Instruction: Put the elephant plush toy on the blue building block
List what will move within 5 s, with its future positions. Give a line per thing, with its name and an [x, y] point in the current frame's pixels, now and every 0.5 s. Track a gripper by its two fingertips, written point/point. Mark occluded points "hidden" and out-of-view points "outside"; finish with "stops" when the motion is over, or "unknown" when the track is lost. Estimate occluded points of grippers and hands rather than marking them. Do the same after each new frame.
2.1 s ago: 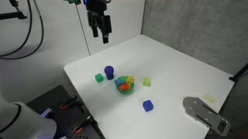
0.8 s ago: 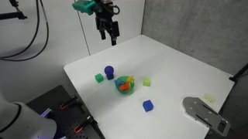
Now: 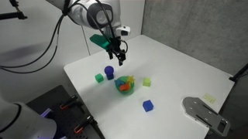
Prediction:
blue elephant plush toy: [120, 83] [120, 83] [120, 83] [120, 83] [120, 83] [120, 82] [121, 81] [123, 75] [131, 71] [145, 85] [150, 97]
gripper: [120, 66]/[112, 60] [123, 75]/[115, 70] [124, 82]/[117, 76] [123, 83]/[118, 76] [119, 84]/[116, 77] [117, 86]/[115, 81] [117, 81]/[116, 80] [118, 74]/[118, 73] [126, 72]/[126, 72] [140, 85]/[139, 84] [145, 97]/[144, 96]

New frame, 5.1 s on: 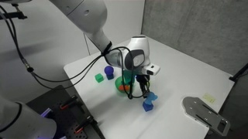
blue elephant plush toy: [150, 98] [153, 100] [153, 99] [151, 99] [149, 98] [145, 98] stops
gripper: [145, 98]/[145, 97] [148, 100]/[147, 99] [148, 100]/[148, 99] [146, 100]/[146, 99] [148, 101]/[145, 96] [149, 92]/[144, 84] [144, 79]/[138, 73] [133, 70]/[126, 65] [126, 61]/[118, 55] [121, 51]/[114, 43] [118, 49]/[111, 41]

